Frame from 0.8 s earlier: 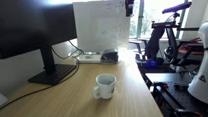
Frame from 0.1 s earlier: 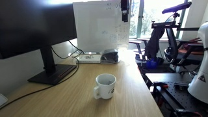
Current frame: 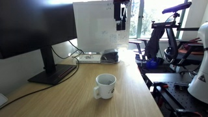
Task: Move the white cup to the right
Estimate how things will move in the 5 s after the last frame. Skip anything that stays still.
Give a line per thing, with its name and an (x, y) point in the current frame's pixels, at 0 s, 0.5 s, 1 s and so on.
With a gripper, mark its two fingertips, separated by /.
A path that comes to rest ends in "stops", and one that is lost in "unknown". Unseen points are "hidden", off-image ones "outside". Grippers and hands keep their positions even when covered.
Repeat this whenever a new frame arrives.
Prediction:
white cup: (105, 86) (105, 86) (105, 86) (105, 86) (105, 84) (107, 74) (109, 65) (114, 61) (117, 61) (118, 65) (119, 69)
gripper: (122, 30)/(119, 31) (116, 57)/(109, 62) (114, 67)/(110, 72) (108, 75)/(105, 80) (104, 78)/(104, 80) (104, 75)/(104, 76) (106, 59)/(106, 59) (110, 57)/(111, 57) (110, 58)/(111, 59) (112, 64)/(114, 64) (113, 68)/(115, 68)

